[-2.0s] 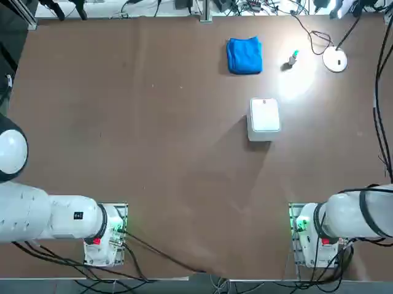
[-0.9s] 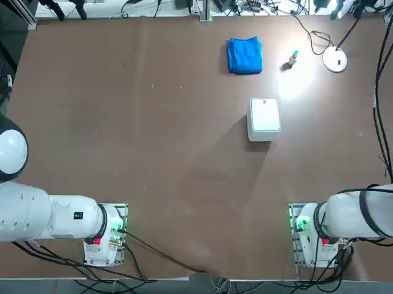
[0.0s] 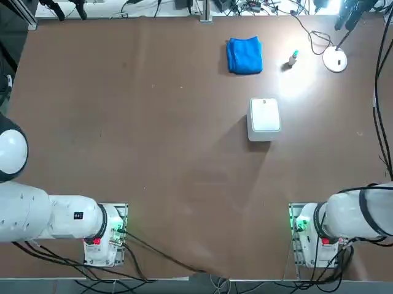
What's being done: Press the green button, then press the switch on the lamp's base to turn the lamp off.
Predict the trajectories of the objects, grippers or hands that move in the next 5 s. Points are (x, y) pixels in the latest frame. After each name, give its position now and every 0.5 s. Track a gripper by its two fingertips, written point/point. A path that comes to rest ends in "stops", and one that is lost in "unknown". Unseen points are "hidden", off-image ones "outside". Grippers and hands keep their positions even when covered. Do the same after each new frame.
right gripper: (337, 29)/(349, 29) (340, 31)/(344, 32) (325, 32)/(329, 32) (312, 33)/(315, 34) (304, 40)/(307, 41) (297, 47)/(300, 47) (294, 53)/(297, 53) stops

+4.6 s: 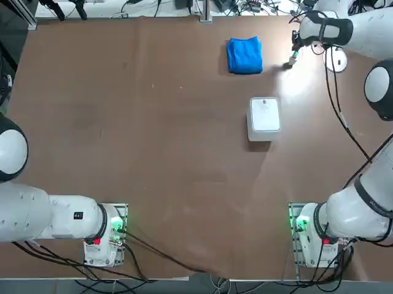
right gripper: (293, 50)/(295, 51) (293, 51)/(295, 52) (292, 52)/(295, 53) (293, 52)/(295, 52) (294, 51)/(296, 52) (308, 57)/(311, 57) (323, 62)/(326, 62) (336, 67)/(339, 67) (343, 72)/(346, 73) (345, 72)/(348, 73) (343, 67)/(345, 67)

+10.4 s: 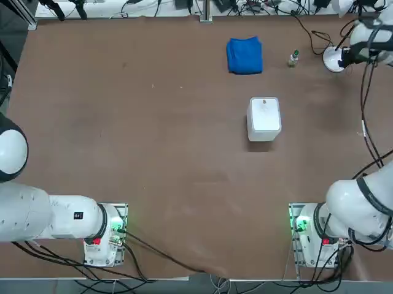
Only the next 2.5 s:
right gripper: (340, 66)/(343, 66) (350, 60)/(354, 61) (346, 42)/(360, 44) (341, 30)/(361, 30) (329, 26)/(351, 24) (322, 26)/(343, 23)

